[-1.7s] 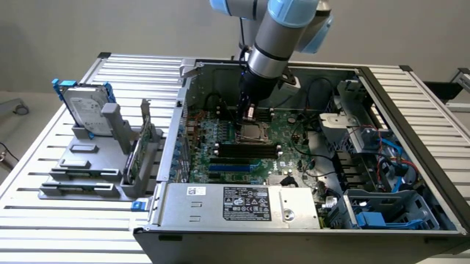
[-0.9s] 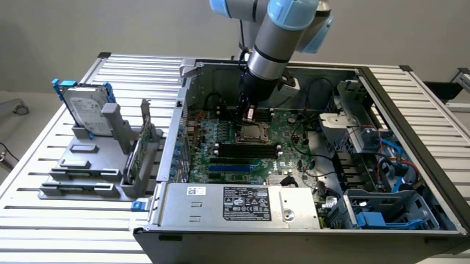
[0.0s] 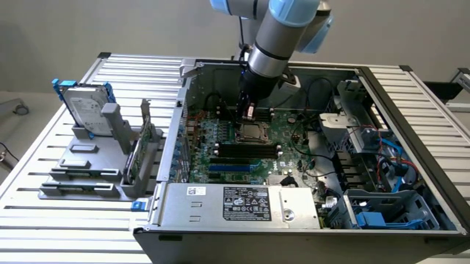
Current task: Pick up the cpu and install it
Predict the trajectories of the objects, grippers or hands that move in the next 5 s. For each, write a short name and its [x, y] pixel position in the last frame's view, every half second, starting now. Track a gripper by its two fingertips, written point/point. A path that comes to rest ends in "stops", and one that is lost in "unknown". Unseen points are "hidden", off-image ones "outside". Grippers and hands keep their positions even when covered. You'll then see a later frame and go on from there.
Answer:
gripper: [236, 126]/[236, 126] [236, 124]/[236, 124] [233, 125]/[233, 125] [228, 126]/[228, 126] [222, 125]/[222, 125] [217, 121]/[217, 121] [216, 119]/[216, 119] [216, 119]/[216, 119] [216, 119]/[216, 119] [215, 119]/[215, 119] [212, 117]/[212, 117]

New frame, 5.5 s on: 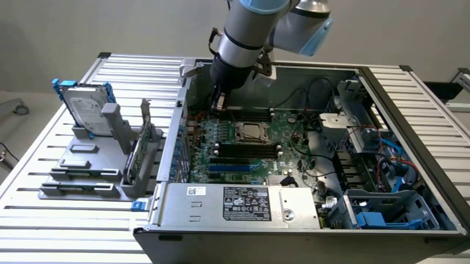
gripper: [212, 114]/[212, 114] [213, 111]/[213, 111] [214, 110]/[214, 110] [215, 109]/[215, 109] [216, 108]/[216, 108] [218, 107]/[218, 107] [219, 106]/[219, 106] [220, 104]/[220, 104] [221, 102]/[222, 102] [224, 102]/[224, 102] [228, 102]/[228, 101]

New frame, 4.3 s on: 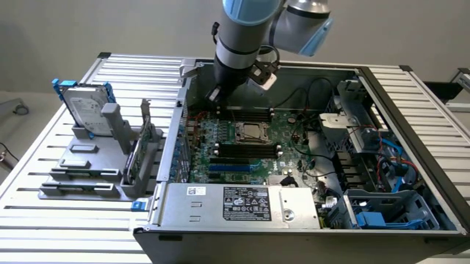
thin metal CPU socket lever: [234, 115] [236, 115] [239, 115] [241, 115] [244, 114] stops
gripper: [223, 102]/[223, 102] [226, 102]/[226, 101] [230, 102]/[230, 101] [234, 102]/[235, 101] [238, 101]/[239, 101] [241, 102]/[241, 102] [242, 105]/[243, 105] [244, 107]/[244, 107] [243, 110]/[243, 110] stops

